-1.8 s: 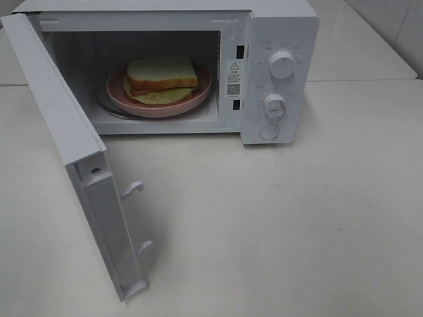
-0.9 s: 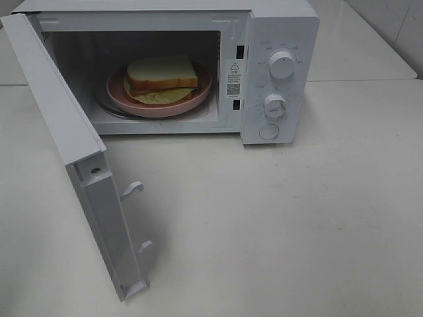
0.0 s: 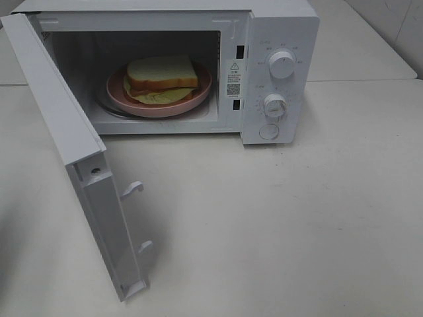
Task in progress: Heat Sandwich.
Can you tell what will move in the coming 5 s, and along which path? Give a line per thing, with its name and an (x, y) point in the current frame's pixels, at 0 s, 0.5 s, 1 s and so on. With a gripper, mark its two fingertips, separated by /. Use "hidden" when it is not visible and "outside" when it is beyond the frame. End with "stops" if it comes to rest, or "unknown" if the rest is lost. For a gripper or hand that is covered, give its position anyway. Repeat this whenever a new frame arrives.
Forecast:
white microwave door: (71, 148) (71, 148) (71, 148) (79, 143) (111, 124) (137, 92) (138, 88) (138, 85) stops
left gripper: outside outside outside (20, 110)/(23, 115) (67, 100)/(69, 105) (130, 76)/(133, 80) (155, 72)/(158, 76) (179, 69)/(183, 72) (204, 65)/(208, 68) (199, 65)/(203, 67) (186, 76)/(190, 79)

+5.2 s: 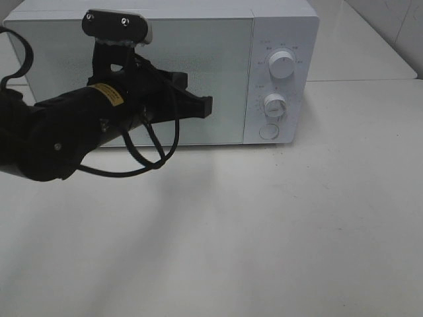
left gripper: (180, 84)/(184, 88) (190, 150)/(191, 157) (128, 182)/(125, 191) (22, 178)/(18, 188) outside outside outside outside outside outside outside

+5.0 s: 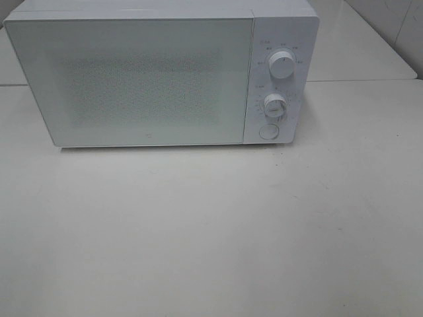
right gripper: outside outside outside outside (387, 110)/(388, 102) (358, 90)/(359, 83) (321, 91)/(325, 83) (290, 92)/(313, 89) (264, 123)/(304, 121) (260, 117)/(299, 115) (256, 111)/(295, 110)

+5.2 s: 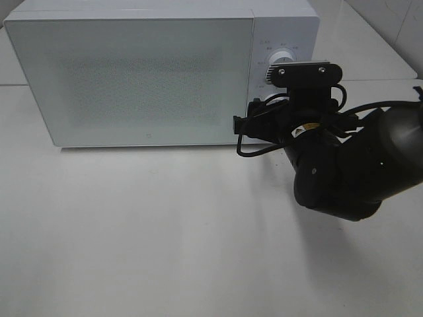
right gripper: (254, 108)/(293, 108) (253, 108)/(291, 107) (260, 107)/(287, 107) (266, 106)/(284, 106) (266, 105)/(283, 108) (268, 102)/(282, 110) (271, 100)/(278, 113) (274, 97)/(275, 115) (276, 97)/(273, 115) (277, 98)/(272, 115) (279, 92)/(271, 124)

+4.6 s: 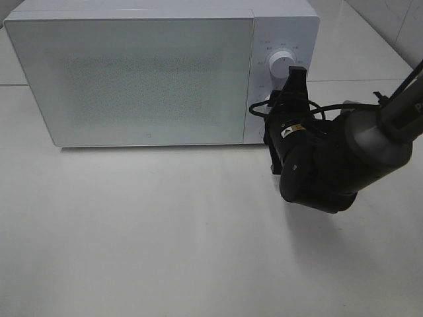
right gripper: (277, 98)/(272, 115) (280, 90)/(271, 127) (281, 87)/(270, 143) (285, 87)/(279, 154) (272, 115)/(282, 166) (261, 163)/(267, 181) (266, 215)/(264, 206) (329, 254)/(325, 244) outside outside outside

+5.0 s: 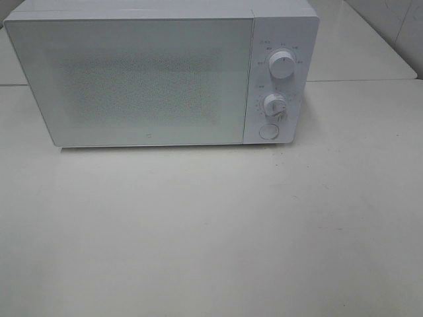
right gripper: outside outside outside outside outside (377, 77)/(379, 67) (359, 110)/(362, 102) (322, 137)/(325, 130) (288, 152)/(293, 147) (288, 140)/(293, 135) (288, 128)/(293, 124)

